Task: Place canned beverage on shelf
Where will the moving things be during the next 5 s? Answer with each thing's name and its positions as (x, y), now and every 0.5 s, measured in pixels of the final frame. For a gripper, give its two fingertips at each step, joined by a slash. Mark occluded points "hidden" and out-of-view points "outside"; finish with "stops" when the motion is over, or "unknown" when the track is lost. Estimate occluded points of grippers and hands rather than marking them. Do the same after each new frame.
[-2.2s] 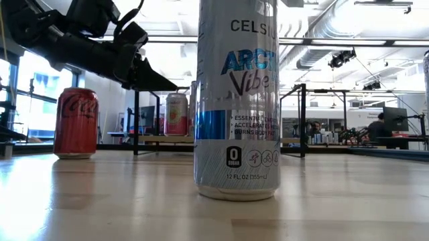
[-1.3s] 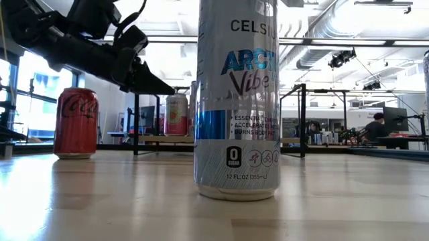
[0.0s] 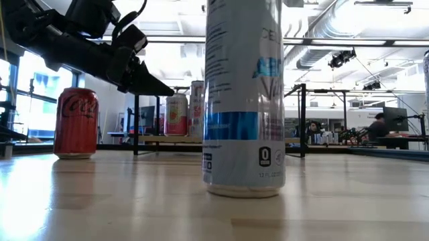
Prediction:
white and blue Celsius Arctic Vibe can: (244, 94) (243, 94) (241, 94) (232, 91) (226, 83) (232, 55) (240, 81) (238, 96) (233, 106) (229, 110) (228, 111)
robot's left gripper: (174, 93)/(174, 93) (174, 94)/(174, 94) (174, 94)/(174, 94) (174, 94)/(174, 94) (174, 95)/(174, 95) (173, 95)/(173, 95) (175, 91)/(175, 91) (177, 85)/(177, 85) stops
robot's right gripper: outside/(220, 0) outside/(223, 8) outside/(210, 5) (268, 14)/(209, 34) (244, 13)/(209, 32) (236, 30)/(230, 39) (241, 65)/(242, 69) (238, 84)/(237, 86) (235, 89)/(234, 91) (230, 93)/(229, 93) (228, 92)/(227, 92)

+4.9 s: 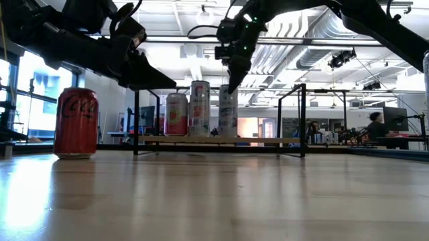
robot's right gripper: (229, 92)/(228, 93) (226, 83)/(226, 82) (234, 60)/(235, 61) (235, 79)/(235, 79) (243, 106)/(243, 106) (237, 102)/(237, 102) (235, 100)/(235, 100) (232, 107)/(232, 107) (228, 112)/(228, 112) (235, 108)/(235, 108) (286, 71)/(286, 71)

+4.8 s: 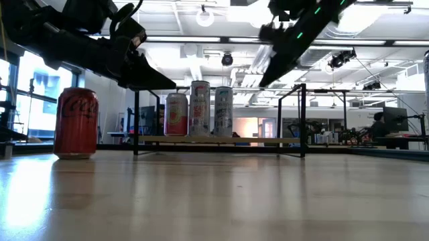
white and blue Celsius Arctic Vibe can: (428, 107) (428, 107) (428, 107) (428, 107) (428, 107) (428, 107) (428, 107) (428, 107) (419, 108) (290, 68) (231, 88)
robot's right gripper: (260, 86)/(260, 86) (344, 62)/(341, 65) (422, 38)/(393, 50) outside/(412, 51) outside/(418, 50) outside/(423, 50) outside/(423, 52) outside (427, 76)/(421, 85) (289, 46)/(304, 55) (230, 72)/(244, 79)

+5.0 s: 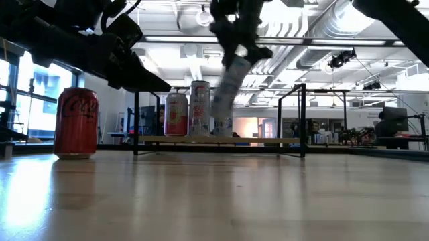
white and blue Celsius Arctic Vibe can: (231, 88) (246, 103) (245, 103) (244, 104) (242, 106) (242, 106) (242, 106) (242, 106) (239, 106) (232, 105) (232, 105)
wooden shelf with black metal frame: (219, 127) (219, 127) (219, 127) (219, 127) (219, 127) (219, 127) (219, 127) (219, 127) (217, 127) (209, 127) (209, 127)
short pink and white can: (176, 114) (176, 114) (176, 114) (176, 114) (176, 114) (176, 114) (176, 114) (176, 114) (174, 114) (168, 114) (168, 114)
robot's right gripper: (230, 72)/(244, 79) (244, 87)/(256, 90) (240, 87)/(254, 91) (236, 87)/(249, 90) (226, 75)/(238, 77) (249, 47)/(249, 47) (241, 51)/(241, 51) (263, 83)/(263, 83) (254, 92)/(254, 92) (247, 79)/(247, 79) (251, 82)/(251, 82)

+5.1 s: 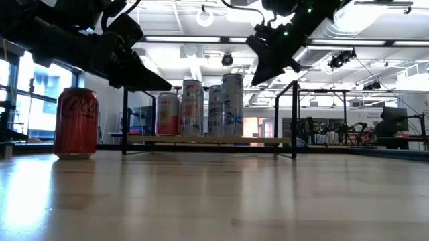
white and blue Celsius Arctic Vibe can: (232, 105) (232, 105) (233, 105) (234, 106) (234, 106) (224, 106) (223, 107) (222, 107) stops
robot's right gripper: (253, 84)/(253, 84) (289, 94)/(289, 94) (280, 99)/(280, 99) (260, 78)/(260, 78) (247, 89)/(247, 89) (239, 89)/(239, 89) (229, 92)/(229, 92) (233, 98)/(233, 98) (232, 95)/(232, 95) (233, 93)/(233, 93) (222, 103)/(222, 103)

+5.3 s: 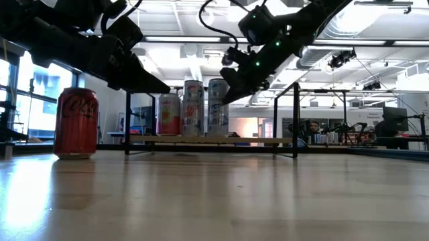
robot's left gripper: (171, 90)/(171, 90) (170, 91)/(170, 91) (170, 91)/(170, 91) (170, 91)/(170, 91) (170, 91)/(170, 91) (170, 91)/(170, 91) (170, 91)/(170, 91) (169, 88)/(169, 88) (111, 65)/(110, 63) (73, 77)/(84, 74) (71, 96)/(84, 95)
robot's right gripper: (226, 102)/(226, 102) (226, 104)/(226, 104) (222, 101)/(222, 101) (216, 98)/(216, 98) (219, 96)/(219, 96) (220, 101)/(220, 101) (223, 100)/(223, 100) (226, 87)/(226, 87) (228, 91)/(228, 91) (254, 120)/(254, 120) (254, 116)/(254, 116)

